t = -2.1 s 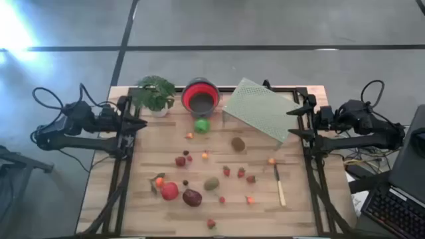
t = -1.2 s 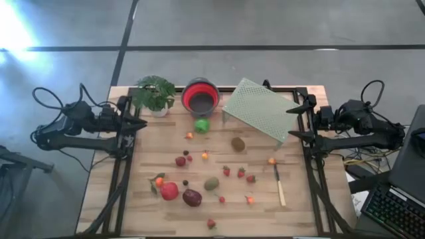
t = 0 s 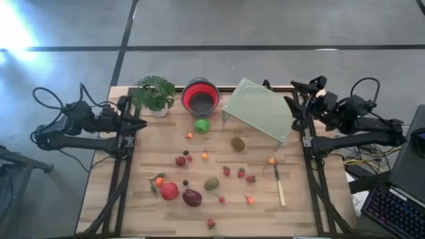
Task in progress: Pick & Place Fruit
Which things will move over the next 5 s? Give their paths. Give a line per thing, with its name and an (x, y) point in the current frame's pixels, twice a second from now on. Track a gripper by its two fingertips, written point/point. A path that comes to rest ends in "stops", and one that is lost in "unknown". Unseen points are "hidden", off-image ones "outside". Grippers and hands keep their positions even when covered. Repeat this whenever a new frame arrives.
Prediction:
green apple: (202, 125) (202, 125) (202, 125) (202, 125) (202, 125) (202, 126) (202, 127) (210, 143) (219, 151) (231, 154) (234, 153)
robot's right gripper: (281, 93)/(287, 81) (241, 74)/(247, 66) (222, 76)/(227, 68) (211, 83)/(216, 77) (212, 90)/(218, 84) (213, 93)/(218, 88) (215, 91)/(216, 90) (215, 90)/(215, 89) stops

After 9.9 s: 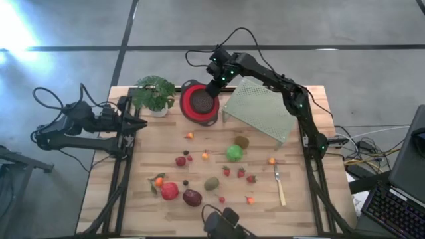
red and grey colander: (200, 103) (200, 103) (206, 107) (222, 107) (238, 100) (243, 97) (248, 95) stops
robot's right gripper: (210, 89)/(210, 89) (210, 88)/(210, 88) (218, 91)/(218, 91) (237, 89)/(237, 89) (255, 83)/(255, 83) (265, 84)/(265, 84) (265, 84)/(265, 84) (266, 83)/(268, 83) (266, 66)/(270, 65) (258, 70)/(260, 66) (267, 94)/(269, 91)

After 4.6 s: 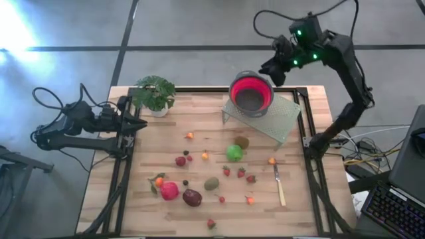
robot's right gripper: (259, 73)/(261, 69) (268, 100)/(269, 97) (253, 128)/(254, 126) (251, 152)/(252, 149) (250, 164)/(253, 159) (234, 168)/(237, 161) (233, 168)/(235, 163) (234, 169)/(235, 163) (235, 163)/(237, 159) (234, 162)/(235, 159) (234, 162)/(234, 162)

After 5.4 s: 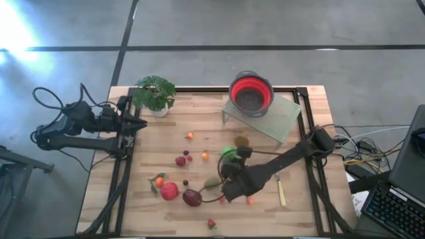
green apple: (228, 154) (232, 129) (248, 93) (251, 90) stops
robot's right gripper: (230, 159)/(230, 159) (237, 131)/(237, 131) (252, 94)/(252, 94) (251, 86)/(251, 86) (253, 88)/(253, 88) (252, 84)/(256, 81) (250, 110)/(253, 105) (257, 154)/(258, 149) (260, 166)/(261, 163) (253, 180)/(255, 171) (250, 184)/(252, 173)

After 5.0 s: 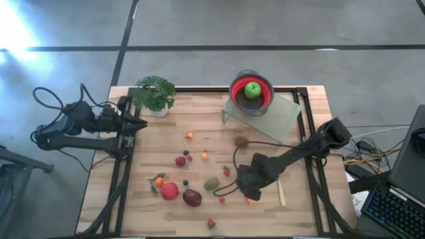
red strawberry: hidden hidden hidden hidden hidden hidden (262, 92) (262, 92) hidden hidden (258, 103)
robot's right gripper: (250, 184)/(252, 173) (249, 185)/(251, 175) (250, 182)/(251, 177) (243, 155)/(245, 150) (257, 103)/(260, 99) (262, 95)/(266, 92) (258, 99)/(261, 96) (258, 98)/(264, 91) (252, 100)/(257, 93) (247, 126)/(249, 121) (250, 142)/(250, 141)

